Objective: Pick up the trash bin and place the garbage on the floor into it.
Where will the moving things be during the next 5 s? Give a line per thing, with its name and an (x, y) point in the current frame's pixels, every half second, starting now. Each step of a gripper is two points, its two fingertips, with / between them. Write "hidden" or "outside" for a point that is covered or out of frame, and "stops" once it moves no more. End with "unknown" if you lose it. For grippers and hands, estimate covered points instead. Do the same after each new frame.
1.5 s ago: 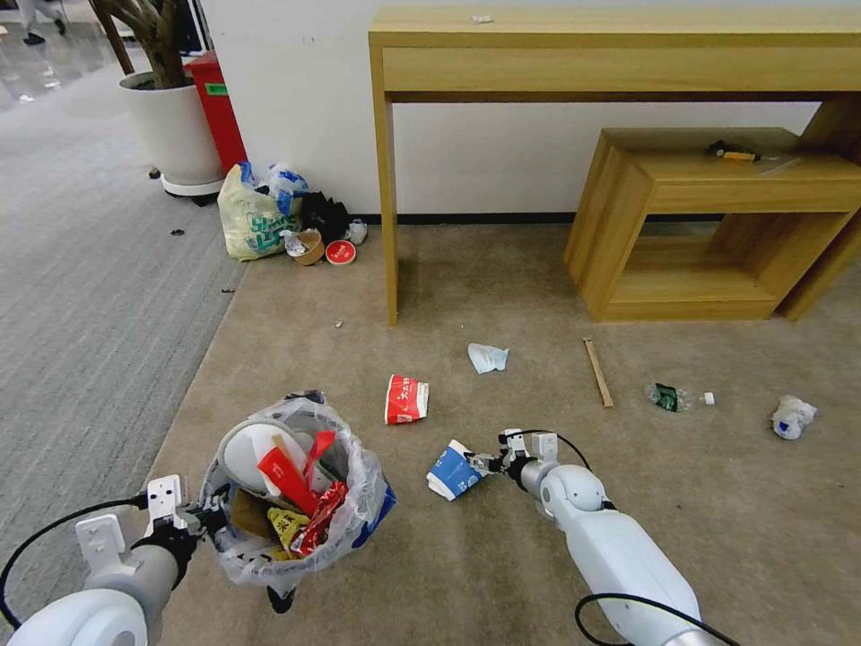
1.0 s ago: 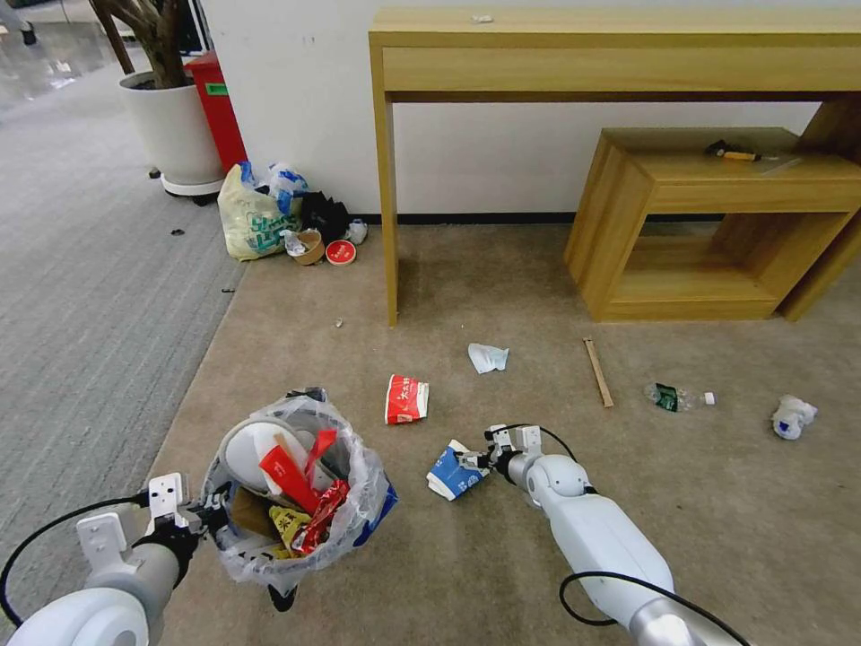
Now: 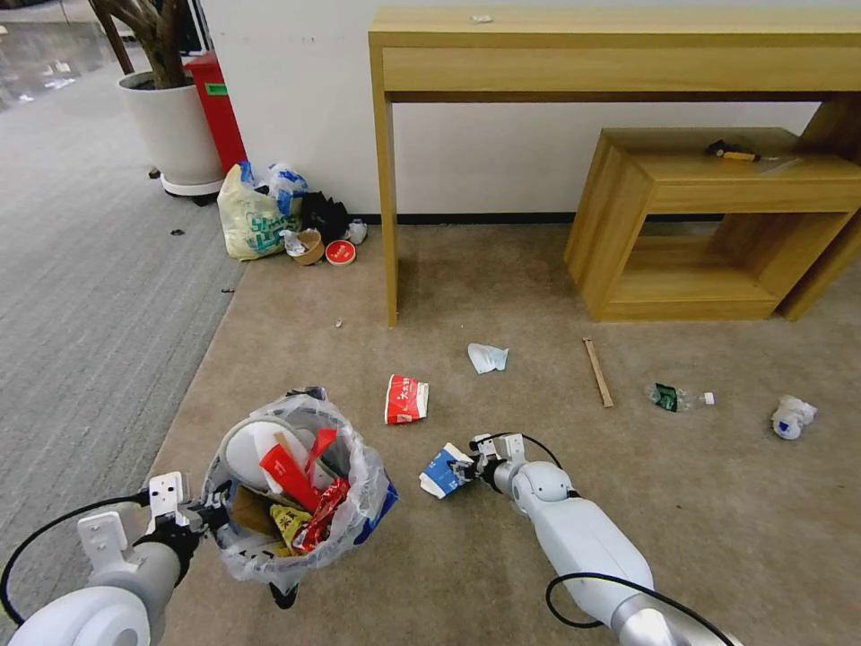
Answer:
blue paper cup: (447, 471) (450, 466) (453, 461) (423, 451) (369, 437) (316, 424) (307, 451) (319, 483) (319, 484) (315, 487) (312, 487)
red paper cup: (406, 400) (406, 400) (406, 400) (406, 400) (406, 400) (406, 400) (406, 400) (406, 400) (406, 401) (406, 415) (405, 446)
light blue face mask: (488, 358) (488, 358) (488, 358) (488, 358) (488, 358) (488, 358) (488, 358) (488, 358) (489, 359) (491, 371) (495, 396)
wooden stick: (599, 373) (599, 373) (599, 373) (599, 373) (599, 373) (599, 373) (599, 373) (599, 373) (599, 374) (605, 387) (615, 412)
robot's left gripper: (228, 486)/(228, 486) (228, 485)/(228, 485) (229, 484)/(229, 484) (231, 483)/(231, 483) (237, 482)/(237, 482) (239, 474)/(239, 474) (239, 472)/(239, 472) (239, 471)/(239, 471) (239, 472)/(239, 472) (234, 475)/(234, 475) (233, 477)/(234, 477)
robot's right gripper: (471, 458)/(450, 462) (462, 462)/(461, 463) (466, 453)/(466, 453) (474, 412)/(474, 412) (474, 343)/(474, 343) (350, 320)/(350, 321) (313, 420)/(313, 420) (337, 401)/(315, 424) (472, 340)/(425, 357) (498, 339)/(452, 351) (502, 355)/(456, 366)

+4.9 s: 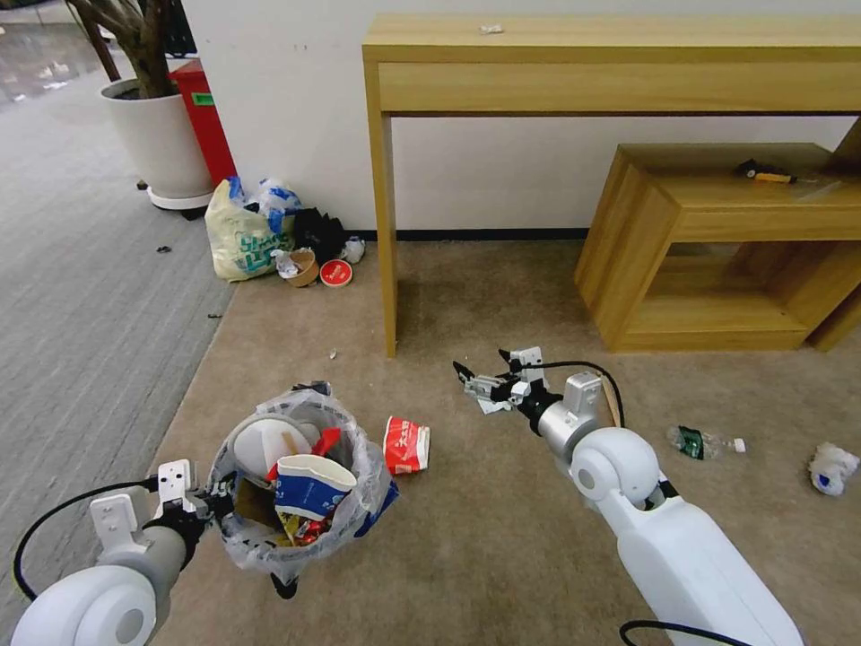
trash bin with plastic liner: (301, 482) (293, 483) (285, 484) (278, 484) (281, 484) (284, 480) (298, 475) (319, 472) (333, 468) (328, 458) (326, 456)
blue paper cup: (313, 487) (305, 488) (297, 489) (291, 490) (293, 491) (296, 487) (308, 480) (328, 475) (341, 470) (336, 470) (331, 471)
red paper cup: (405, 445) (405, 448) (405, 450) (405, 452) (401, 455) (421, 444) (421, 351) (357, 331) (303, 409) (316, 439) (318, 452)
robot's left gripper: (234, 476)/(234, 476) (216, 477)/(216, 477) (210, 479)/(210, 479) (208, 480)/(209, 480) (211, 481)/(211, 481) (213, 477)/(213, 477) (229, 471)/(229, 471) (254, 458)/(254, 458) (271, 451)/(271, 451) (266, 446)/(267, 446) (262, 443)/(262, 443)
robot's right gripper: (502, 348)/(456, 360) (467, 419)/(427, 426) (452, 437)/(412, 441) (439, 447)/(406, 448) (424, 452)/(411, 452) (430, 442)/(430, 442) (454, 357)/(454, 357) (385, 295)/(385, 295) (324, 399)/(324, 399) (333, 421)/(333, 421) (352, 417)/(335, 434)

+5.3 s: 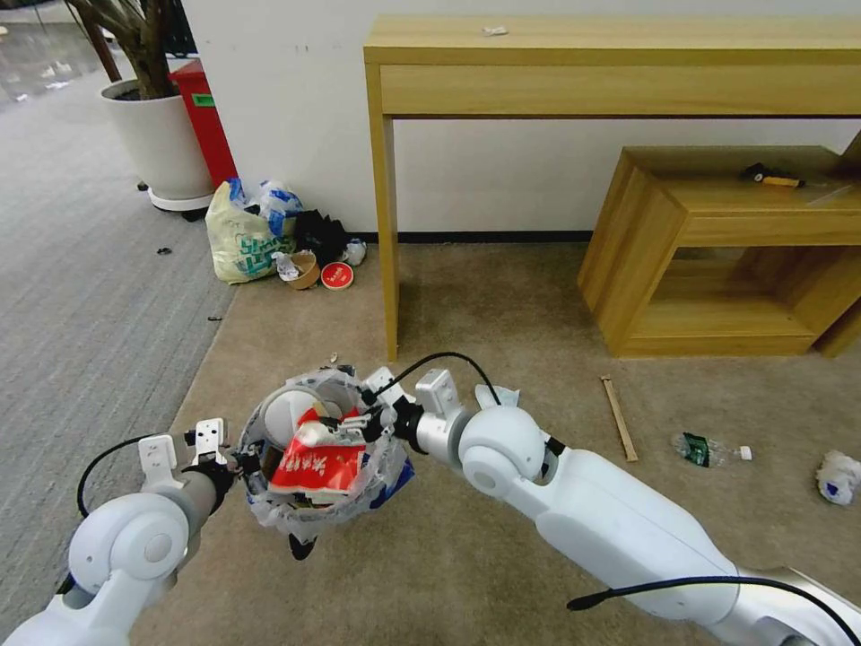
trash bin with plastic liner: (324, 455) (314, 462) (305, 468) stops
blue paper cup: (327, 471) (319, 477) (311, 482) hidden hidden hidden hidden hidden hidden hidden hidden
red paper cup: (319, 460) (311, 468) (303, 475) stops
light blue face mask: (496, 401) (496, 401) (496, 401) (496, 401) (499, 422) (501, 438) (503, 453) (505, 468) (510, 470) (515, 468) (522, 430)
wooden stick: (619, 419) (619, 419) (619, 419) (619, 419) (627, 441) (635, 459) (641, 475) (647, 491) stops
robot's left gripper: (262, 444)/(262, 444) (255, 447)/(255, 447) (240, 456)/(241, 456) stops
robot's right gripper: (359, 393)/(324, 422) (414, 335)/(365, 361) (537, 353)/(485, 364) (611, 398)/(556, 399) (608, 401)/(554, 402) (597, 408)/(545, 408) (588, 420)/(541, 422) (539, 449)/(499, 456) (526, 460)/(491, 470) (518, 463)/(502, 467) (516, 445)/(516, 445)

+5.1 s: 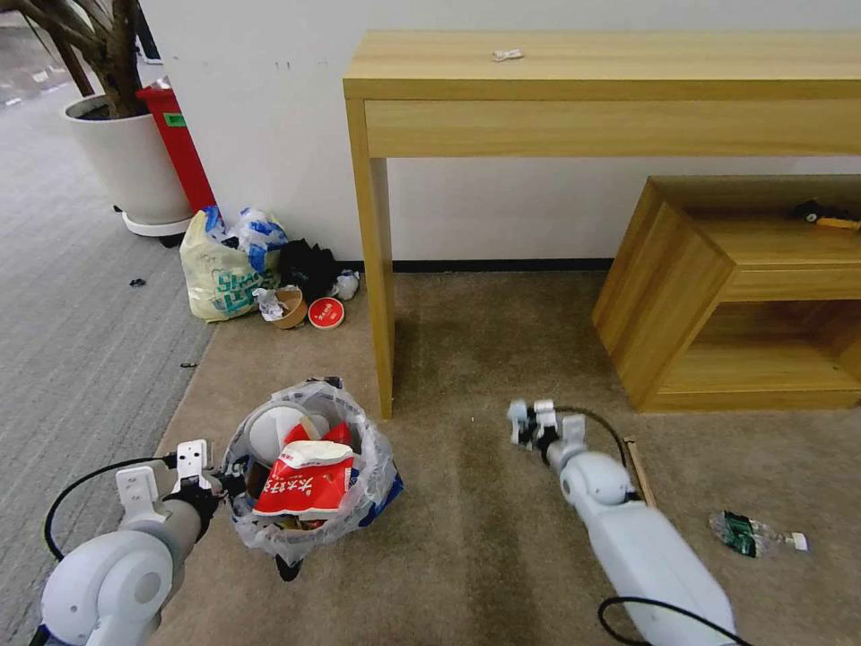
trash bin with plastic liner: (309, 472) (327, 470) (332, 470) (331, 467) (330, 466) (327, 469) (324, 476) (326, 482) (329, 487) (332, 493) (332, 496)
red paper cup: (307, 480) (320, 476) (326, 476) (326, 474) (324, 472) (320, 475) (316, 484) (319, 491) (322, 497) (325, 503) (326, 505)
light blue face mask: (523, 421) (451, 339) (331, 396) (333, 418) (336, 432) (337, 436) (334, 441) (337, 446) (340, 451) (343, 456) (344, 458)
wooden stick: (648, 494) hidden (648, 494) (648, 494) (648, 494) (648, 494) (648, 494) hidden hidden hidden (556, 497)
robot's left gripper: (246, 460)/(246, 460) (263, 455)/(263, 455) (270, 453)/(270, 453) (269, 449)/(269, 449) (269, 449)/(269, 449) (264, 452)/(264, 452) (258, 463)/(258, 463) (262, 465)/(262, 465) (263, 470)/(263, 470) stops
robot's right gripper: (519, 424)/(519, 424) (447, 329)/(447, 329) (326, 380)/(326, 380) (336, 404)/(319, 418) (359, 388)/(317, 422) (388, 354)/(341, 383) (498, 353)/(449, 371) (569, 377)/(516, 389) (593, 396)/(539, 405) (616, 448)/(567, 450) (600, 496)/(556, 491)

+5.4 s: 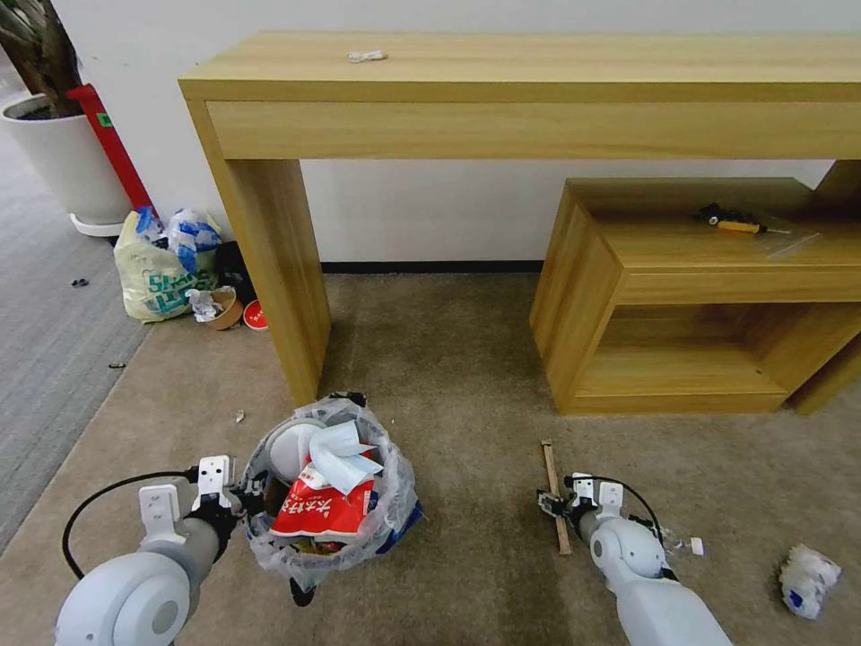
trash bin with plastic liner: (330, 494) (331, 487) (332, 480) (332, 473) (341, 467) (360, 454) (369, 445) (370, 445) (367, 444) (363, 441) (356, 445)
red paper cup: (324, 503) (324, 497) (325, 489) (325, 482) (334, 475) (352, 463) (362, 454) (361, 456) (358, 456) (354, 454) (346, 458)
light blue face mask: (343, 456) (342, 449) (342, 443) (342, 436) (351, 431) (369, 420) (377, 410) (377, 414) (373, 413) (366, 410) (360, 412)
wooden stick: (556, 497) (556, 497) (551, 479) (547, 461) (498, 379) (419, 341) (365, 369) (359, 394) (359, 399) (355, 398) (347, 402)
robot's left gripper: (265, 475)/(265, 475) (265, 471)/(265, 470) (263, 466)/(264, 466) (272, 455)/(272, 455) (280, 450)/(280, 450) (305, 432)/(306, 432) (315, 426)/(315, 426) (318, 425)/(318, 425) (315, 424)/(316, 424) (311, 421)/(311, 421) (303, 423)/(303, 423)
robot's right gripper: (573, 496)/(541, 491) (568, 499)/(544, 495) (553, 497)/(553, 496) (553, 475)/(553, 475) (518, 384)/(517, 384) (416, 336)/(416, 336) (363, 381)/(363, 381) (367, 399)/(367, 399) (364, 404)/(361, 406) (378, 391)/(352, 412) (409, 359)/(365, 388)

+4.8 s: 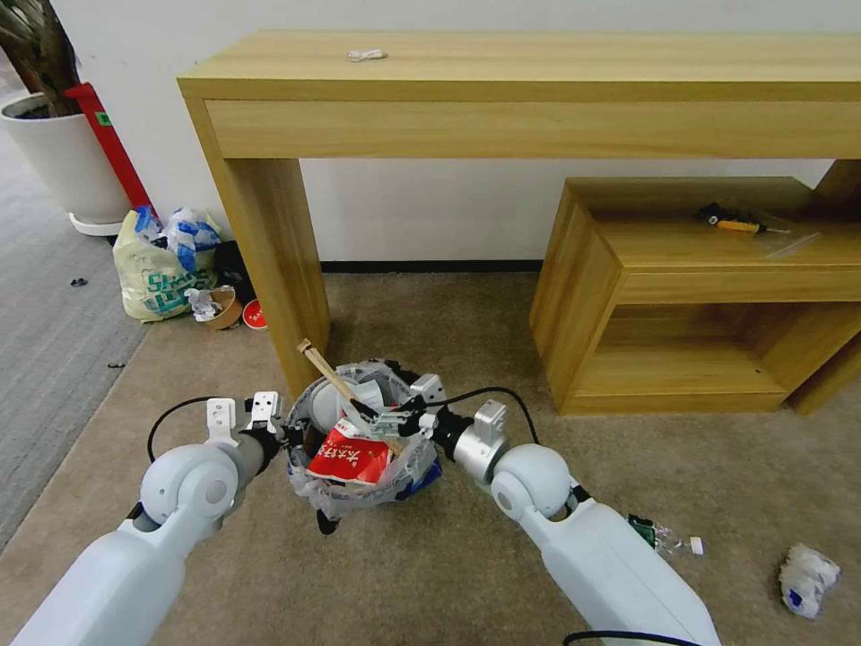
trash bin with plastic liner: (361, 440) (350, 450) (349, 453) (347, 456) (349, 457) (352, 458) (354, 460) (355, 464) (355, 470) stops
red paper cup: (351, 454) (341, 462) (338, 465) (336, 469) (339, 471) (342, 472) (344, 474) (343, 478) (343, 484) stops
light blue face mask: (363, 409) (357, 415) (354, 418) (354, 421) (356, 423) (359, 425) (361, 428) (361, 432) (361, 436) stops
wooden stick: (352, 398) (340, 406) (336, 409) (336, 412) (338, 413) (340, 414) (342, 416) (343, 421) (344, 426) stops
robot's left gripper: (307, 422)/(308, 422) (300, 428)/(300, 428) (290, 433)/(291, 433) (293, 436)/(293, 436) (291, 438)/(292, 437) (294, 438)/(294, 438) (296, 440)/(296, 440) (299, 444)/(299, 444) (296, 450)/(297, 450) stops
robot's right gripper: (394, 373)/(354, 403) (427, 355)/(383, 381) (477, 355)/(432, 374) (530, 375)/(483, 390) (551, 396)/(504, 410) (567, 406)/(519, 420) (605, 445)/(557, 458) (630, 520)/(591, 538) (614, 543)/(578, 558) (600, 543)/(563, 558) (591, 535)/(559, 545)

